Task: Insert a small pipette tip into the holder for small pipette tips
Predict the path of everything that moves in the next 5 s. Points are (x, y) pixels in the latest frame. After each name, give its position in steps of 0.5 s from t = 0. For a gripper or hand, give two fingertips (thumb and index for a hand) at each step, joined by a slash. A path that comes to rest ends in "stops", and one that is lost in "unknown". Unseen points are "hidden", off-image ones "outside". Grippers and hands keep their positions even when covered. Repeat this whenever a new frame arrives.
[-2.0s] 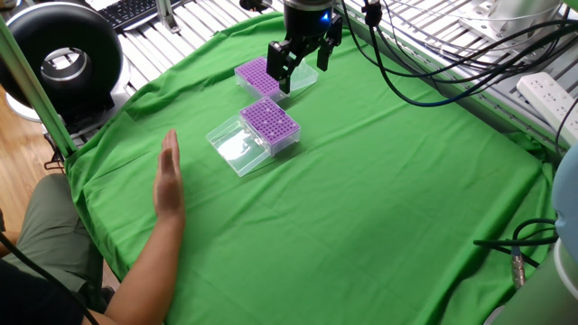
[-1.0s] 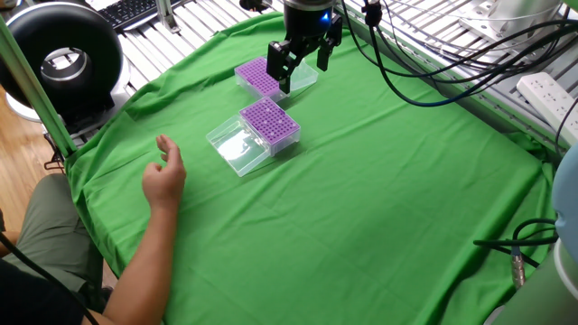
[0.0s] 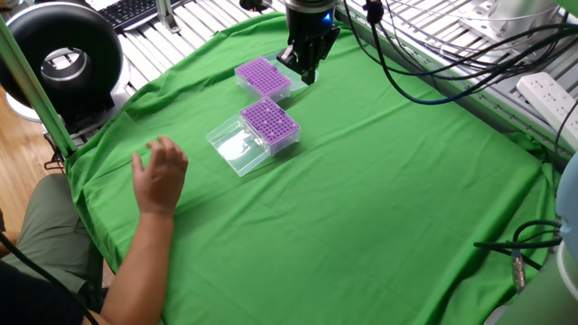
human hand: (135, 154)/(150, 143) (143, 161)/(152, 152) (157, 161)/(171, 153) (171, 161)/(187, 154) (175, 160)/(189, 152) (182, 155)/(195, 148) (192, 155)/(204, 148) (206, 156)/(218, 149) (209, 156)/(222, 149) stops
gripper: (307, 83)/(307, 82) (297, 85)/(297, 85) (289, 94)/(290, 94) (292, 98)/(293, 98) (296, 97)/(298, 96) (293, 105)/(299, 101) (285, 110)/(292, 105) (286, 114)/(293, 109) (289, 119)/(296, 114) (291, 122)/(298, 117) (291, 124)/(298, 119)

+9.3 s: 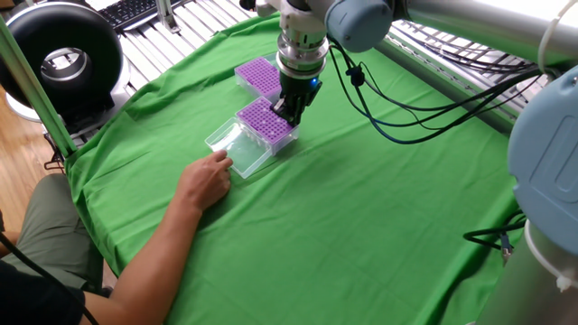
purple pipette tip box with clear lid: (253, 136) (253, 136) (252, 136) (252, 136) (253, 136) (253, 136) (243, 136) stops
purple pipette tip box with clear lid: (275, 77) (275, 77) (275, 77) (275, 77) (275, 77) (275, 77) (275, 77) (275, 77) (275, 77) (280, 83) (287, 90)
small clear pipette tip: (293, 129) (293, 129) (293, 129) (293, 128) (295, 123) (294, 113) (298, 115) (296, 109) (284, 98) (276, 97) (276, 95)
human hand: (213, 157)/(226, 151) (213, 157)/(225, 151) (213, 157)/(225, 151) (212, 157)/(225, 152) (211, 157)/(224, 152) (211, 157)/(224, 152) (200, 154)/(212, 148) (187, 119)/(200, 112) (214, 76)/(229, 65) (234, 75)/(250, 65) (241, 82)/(256, 72)
gripper: (289, 125)/(294, 122) (290, 125)/(293, 123) (292, 124)/(292, 123) (293, 122)/(293, 122) (294, 116)/(294, 116) (294, 104)/(294, 104) (298, 107)/(298, 107) (299, 108)/(299, 108) (286, 92)/(286, 92) (275, 91)/(275, 91) (275, 90)/(276, 90)

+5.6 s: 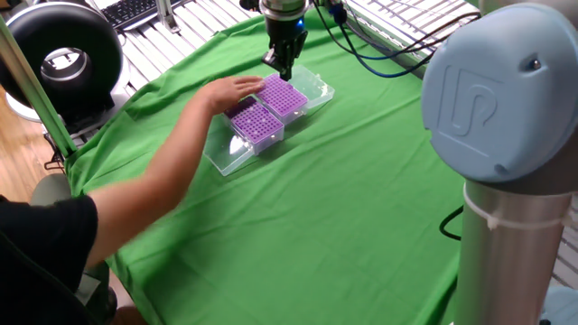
small clear pipette tip: (285, 85) (293, 88) (293, 91) (294, 93) (294, 95) (294, 96) stops
human hand: (242, 87)/(260, 78) (245, 129)/(262, 124) (249, 135)/(264, 128) (253, 140)/(267, 132) (256, 144)/(269, 135) (256, 144)/(269, 136) (256, 144)/(269, 136) (255, 145)/(269, 137) (253, 146)/(268, 139) (251, 147)/(267, 141) (242, 150)/(257, 145)
gripper: (284, 79)/(285, 79) (293, 82)/(293, 82) (295, 86)/(296, 85) (295, 88)/(295, 88) (294, 89)/(295, 89) (294, 90)/(294, 90) (292, 93)/(295, 89) (292, 95)/(298, 89) (292, 97)/(299, 90) (282, 103)/(290, 97) (266, 113)/(275, 108)

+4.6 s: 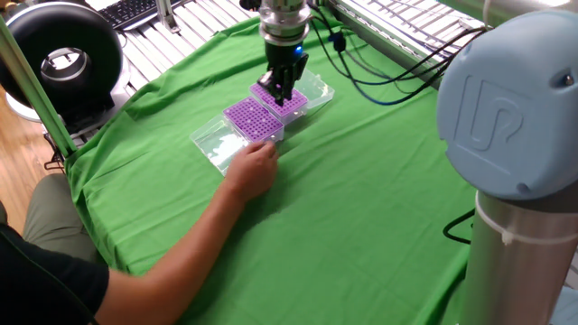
purple pipette tip box with clear lid: (239, 135) (241, 131) (243, 126) (244, 123) stops
human hand: (250, 147)/(266, 142) (240, 151)/(254, 145) (231, 154)/(242, 149) (223, 157)/(232, 152) (224, 157)/(233, 151) stops
gripper: (279, 105)/(287, 99) (262, 115)/(272, 110) (259, 117)/(268, 112) (261, 116)/(270, 111) (262, 116)/(271, 110) (261, 118)/(269, 113) (261, 118)/(268, 114) (260, 119)/(267, 115) stops

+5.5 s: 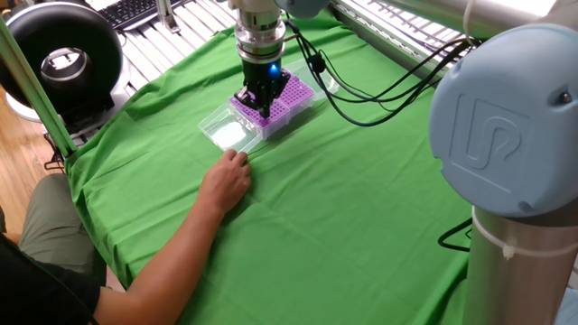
gripper: (265, 116)/(265, 116) (263, 117)/(267, 115) (260, 119)/(268, 115) (261, 120)/(268, 115) (260, 120)/(267, 116) (260, 121)/(266, 118) (262, 120)/(264, 119) (265, 119)/(265, 118) (266, 118)/(266, 117) (267, 113)/(267, 113) (268, 104)/(268, 104)

